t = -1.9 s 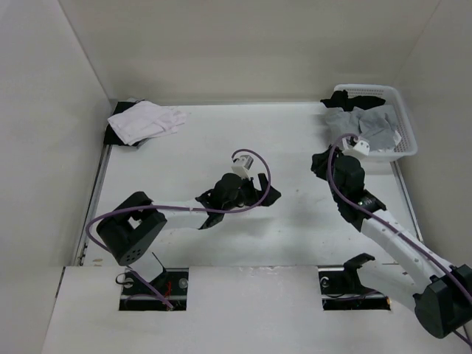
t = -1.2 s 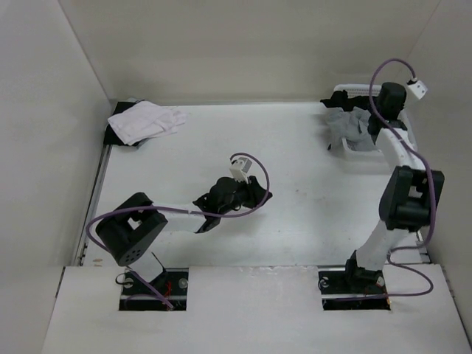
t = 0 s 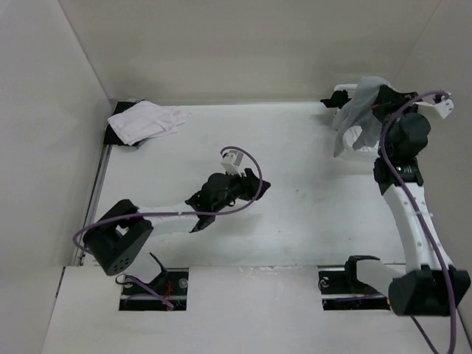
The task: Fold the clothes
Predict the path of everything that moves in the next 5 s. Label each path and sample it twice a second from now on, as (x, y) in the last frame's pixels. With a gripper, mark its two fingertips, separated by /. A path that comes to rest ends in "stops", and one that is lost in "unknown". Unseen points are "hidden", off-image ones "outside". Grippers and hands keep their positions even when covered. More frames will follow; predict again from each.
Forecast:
gray tank top: (360, 114) (309, 160) (252, 204) (249, 206) (250, 203) (252, 200) (255, 200) (256, 198) (249, 194) (242, 189) (241, 184)
robot's left gripper: (258, 181)/(269, 183) (225, 155)/(238, 154) (210, 188)/(220, 186) (195, 212)/(211, 208) (191, 219)/(206, 214) (200, 221)/(213, 218) (226, 225)/(241, 225) (248, 228)/(251, 228) (214, 151)/(216, 151) (193, 99)/(197, 100) (197, 101)/(200, 100)
robot's right gripper: (385, 85)/(385, 85) (331, 104)/(331, 104) (276, 176)/(277, 176) (238, 244)/(252, 238) (227, 255)/(228, 254) (268, 206)/(268, 206) (283, 202)/(283, 202) (283, 202)/(283, 202) (319, 177)/(319, 177) (351, 134)/(351, 134) (277, 92)/(277, 92)

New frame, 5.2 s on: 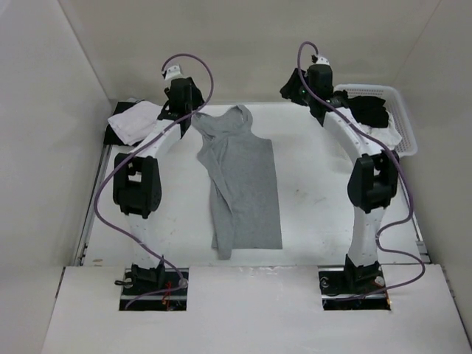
gray tank top: (242, 182) (242, 182) (242, 182) (242, 182) (242, 182) (240, 181) (239, 179) (246, 170) (271, 150) (261, 145) (250, 73)
robot's left gripper: (188, 100)/(199, 95) (247, 201)/(250, 202) (233, 246)/(241, 250) (227, 251)/(232, 253) (226, 240)/(229, 241) (192, 214)/(195, 213) (190, 217)/(193, 216) (178, 167)/(180, 166) (141, 67)/(144, 66) (180, 74)/(182, 73) (154, 13)/(157, 11)
robot's right gripper: (281, 91)/(291, 94) (273, 183)/(273, 183) (285, 207)/(288, 208) (281, 212)/(286, 213) (280, 219)/(289, 221) (281, 238)/(289, 240) (279, 243)/(279, 243) (304, 173)/(304, 173) (425, 86)/(425, 86) (311, 57)/(311, 57) outside

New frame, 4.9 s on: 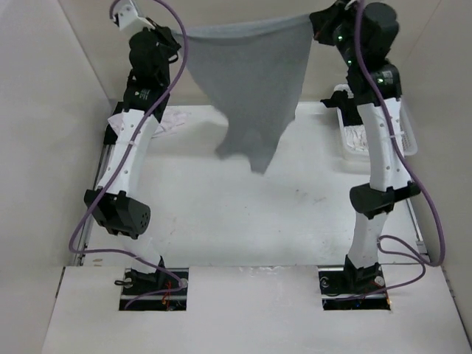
gray tank top: (249, 81) (251, 75) (251, 153) (254, 140) (239, 144) (245, 78) (247, 117) (234, 171) (234, 172) (236, 155) (236, 149)
robot's left gripper: (166, 30)/(169, 28) (162, 45)/(165, 44) (178, 131)/(180, 131) (142, 46)/(146, 45) (173, 59)/(175, 58) (155, 13)/(158, 12) (181, 124)/(183, 123) (174, 197)/(176, 196) (175, 176)/(178, 175) (179, 125)/(181, 123) (177, 117)/(188, 108)
robot's right gripper: (313, 14)/(313, 14) (324, 47)/(324, 47) (315, 150)/(315, 150) (376, 55)/(376, 55) (294, 58)/(294, 58) (323, 12)/(323, 12) (311, 132)/(311, 132) (292, 221)/(292, 221) (291, 183)/(291, 183) (285, 118)/(285, 118) (275, 105)/(283, 109)

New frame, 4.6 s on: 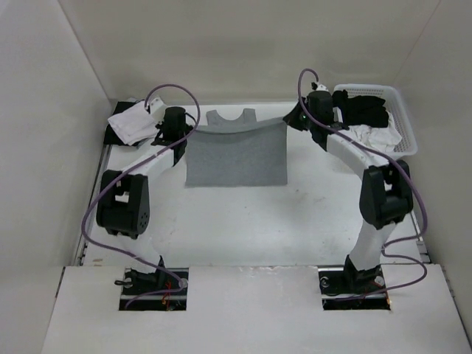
gray tank top: (236, 153) (237, 148) (237, 144) (237, 141) (237, 141) (237, 151) (237, 186) (238, 219) (245, 192) (242, 185) (243, 195)
robot's left gripper: (179, 125)/(181, 123) (177, 117)/(188, 108) (193, 160)/(205, 154) (188, 177)/(197, 168) (194, 174)/(196, 172) (193, 171)/(195, 169) (163, 156)/(164, 156) (179, 168)/(181, 167) (185, 153)/(187, 152) (187, 160)/(189, 159) (188, 201)/(190, 200)
robot's right gripper: (285, 118)/(285, 118) (275, 105)/(283, 109) (286, 147)/(290, 149) (286, 161)/(294, 166) (286, 161)/(290, 165) (291, 164)/(291, 164) (316, 168)/(316, 168) (307, 172)/(307, 172) (288, 144)/(288, 144) (296, 163)/(296, 163) (304, 192)/(304, 192)

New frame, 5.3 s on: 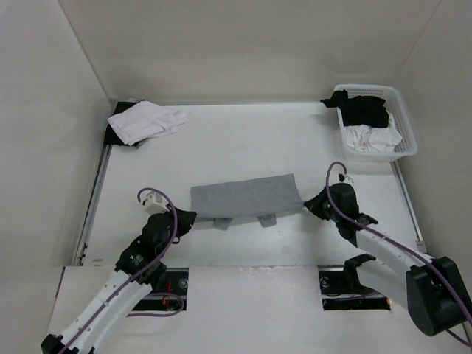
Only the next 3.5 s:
gray tank top: (247, 199) (248, 202) (248, 202) (248, 203) (230, 206) (225, 204) stops
robot's left gripper: (192, 213)/(194, 212) (187, 211)/(196, 206) (220, 201)/(229, 198) (208, 191)/(217, 188) (191, 174)/(199, 170) (180, 175)/(190, 170) (206, 193)/(222, 189) (200, 195)/(220, 191)
robot's right gripper: (305, 203)/(305, 203) (300, 198)/(310, 204) (287, 196)/(291, 199) (293, 195)/(293, 195) (242, 187)/(242, 187) (201, 214)/(212, 210) (255, 201)/(264, 199) (282, 190)/(299, 193)

